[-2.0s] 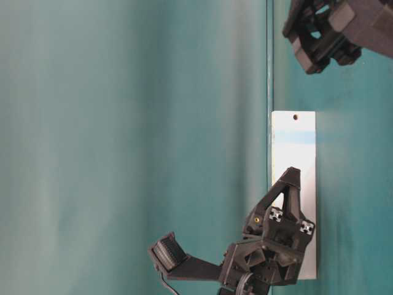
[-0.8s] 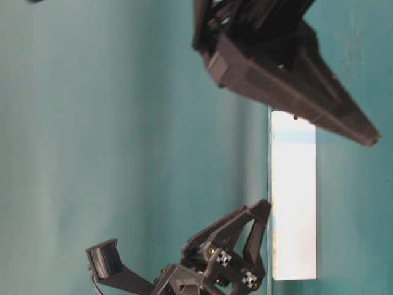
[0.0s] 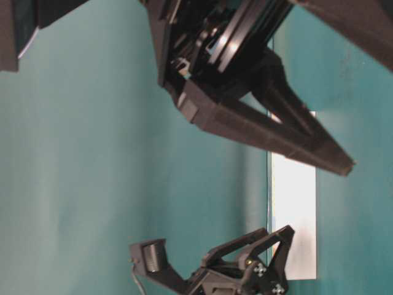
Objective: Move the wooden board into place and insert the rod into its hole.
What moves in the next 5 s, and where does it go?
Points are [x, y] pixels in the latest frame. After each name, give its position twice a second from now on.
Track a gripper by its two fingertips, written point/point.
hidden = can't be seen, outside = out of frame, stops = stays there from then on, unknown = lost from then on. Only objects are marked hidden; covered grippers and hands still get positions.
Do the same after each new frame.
white wooden board: [294, 195] [294, 195] [293, 195] [274, 182] [255, 169] [253, 130] [275, 75] [294, 45] [323, 40] [359, 32] [367, 30]
left gripper: [290, 227]/[265, 229] [310, 224]/[279, 229] [315, 215]/[282, 224] [294, 203]/[266, 212] [273, 191]/[250, 199] [272, 151]/[251, 161] [294, 81]/[271, 95] [312, 22]/[286, 41] [344, 11]/[314, 30] [377, 2]/[345, 7] [386, 0]/[358, 3]
right gripper: [350, 168]/[392, 86] [348, 166]/[392, 108] [355, 170]/[392, 117] [332, 165]/[383, 114] [309, 160]/[374, 111] [285, 157]/[354, 109] [258, 165]/[318, 122] [229, 184]/[278, 150] [213, 194]/[256, 163] [211, 195]/[253, 166] [211, 195]/[254, 166]

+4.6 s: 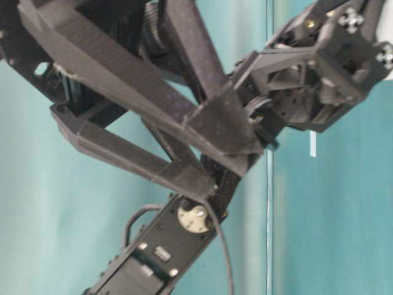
left gripper: [382, 0]/[350, 3] [387, 0]/[360, 3] [392, 0]/[370, 3] [392, 0]/[364, 0] [392, 0]/[378, 0] [392, 44]/[368, 64] [392, 29]/[359, 49] [392, 38]/[369, 57] [392, 43]/[370, 65] stops
right gripper: [211, 195]/[253, 166] [211, 195]/[254, 166] [212, 195]/[255, 166] [212, 195]/[255, 166] [212, 195]/[255, 166] [221, 184]/[269, 155] [284, 151]/[321, 117] [368, 135]/[392, 111] outside outside outside

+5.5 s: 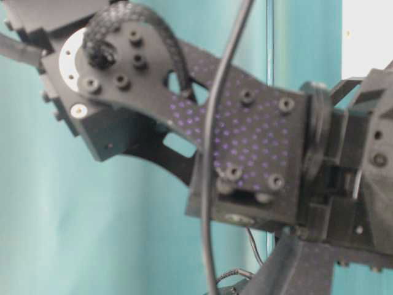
small wooden rod: hidden hidden hidden hidden hidden hidden [192, 52] [212, 43] [245, 29] [292, 22] [322, 30]
left gripper: [392, 43]/[370, 65] [392, 43]/[370, 65] [392, 43]/[370, 65] [392, 43]/[370, 65] [392, 43]/[370, 65] [392, 43]/[370, 65] [392, 43]/[370, 65] [392, 38]/[374, 58] [392, 31]/[381, 48] stops
right gripper: outside outside outside outside outside outside [175, 70]/[183, 65] [195, 60]/[203, 55] [228, 43]/[237, 38] [275, 37]/[284, 31] [304, 46]/[315, 39]

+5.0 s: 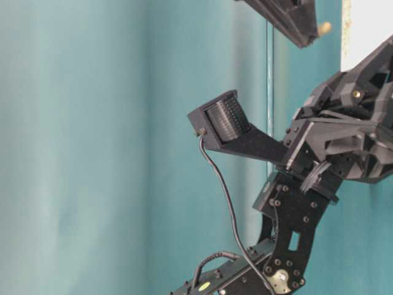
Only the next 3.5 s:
small wooden rod: [321, 29] [338, 31] [340, 30] [340, 27] [341, 27] stops
right gripper: [303, 45]/[314, 39] [320, 49]/[331, 42] [325, 43]/[336, 36] [327, 34]/[340, 27] [330, 34]/[343, 27] [333, 35]/[346, 27] [315, 36]/[331, 25] [283, 38]/[306, 22]

